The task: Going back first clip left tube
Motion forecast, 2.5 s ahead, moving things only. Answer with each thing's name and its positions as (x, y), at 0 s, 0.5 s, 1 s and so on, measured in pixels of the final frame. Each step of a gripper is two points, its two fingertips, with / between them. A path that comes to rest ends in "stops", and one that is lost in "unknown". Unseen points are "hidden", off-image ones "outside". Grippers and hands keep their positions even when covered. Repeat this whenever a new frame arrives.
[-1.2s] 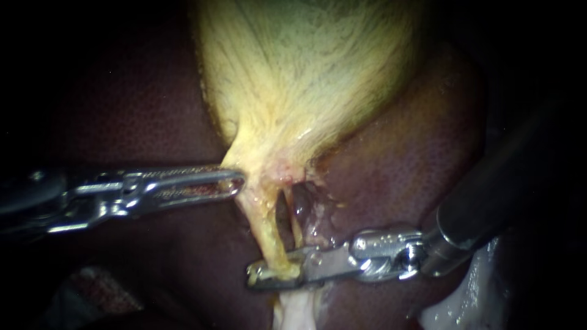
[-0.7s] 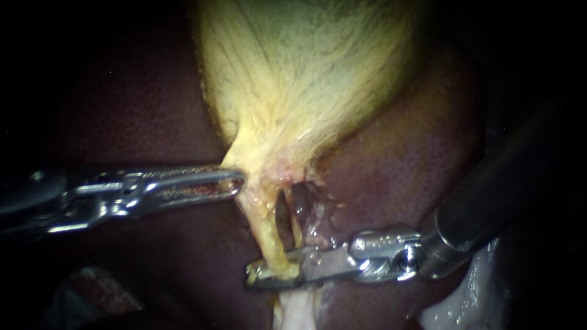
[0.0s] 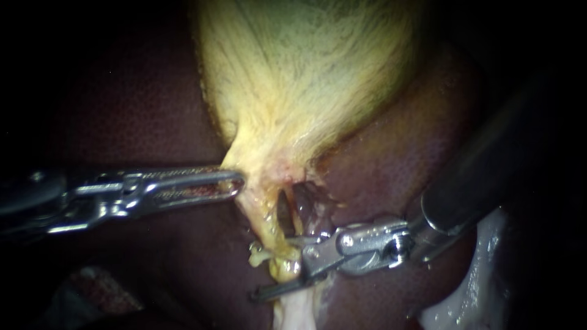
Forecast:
right gripper: (252, 246)/(251, 297) (247, 245)/(249, 296) (243, 243)/(247, 295) (288, 219)/(288, 276) (326, 200)/(329, 260) (349, 182)/(351, 246)

